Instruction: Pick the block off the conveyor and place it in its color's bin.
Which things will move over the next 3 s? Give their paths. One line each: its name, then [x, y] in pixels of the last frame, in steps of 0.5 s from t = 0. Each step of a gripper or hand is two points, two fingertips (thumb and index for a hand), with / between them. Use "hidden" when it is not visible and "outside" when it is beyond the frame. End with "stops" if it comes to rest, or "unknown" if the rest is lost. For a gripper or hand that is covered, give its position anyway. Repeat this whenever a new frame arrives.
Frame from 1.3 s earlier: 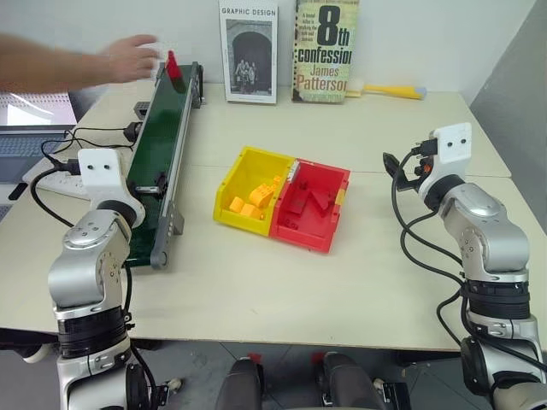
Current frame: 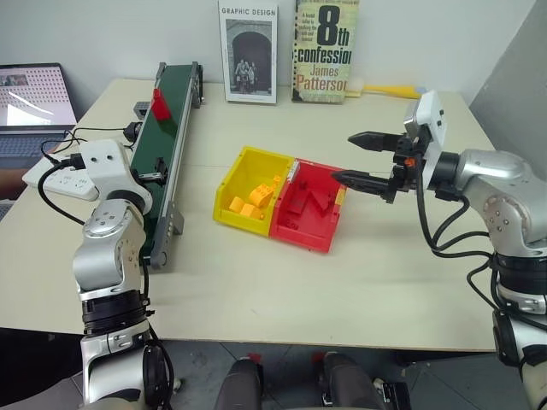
red block: [160, 105] [154, 126] [146, 148] [140, 165] [191, 167] [308, 186] [309, 210]
left gripper: [115, 159]/[160, 158] [113, 159]/[157, 158] [113, 158]/[157, 158] [124, 161]/[155, 160] [191, 160]/[208, 163] [314, 177]/[327, 193] [295, 164]/[313, 196]
right gripper: [348, 139]/[330, 174] [340, 138]/[325, 177] [338, 140]/[323, 178] [339, 141]/[323, 179] [355, 157]/[337, 195] [384, 187]/[363, 226] [393, 184]/[369, 222]
human hand: outside outside outside outside [10, 146]/[2, 142] outside [39, 142]/[32, 132]

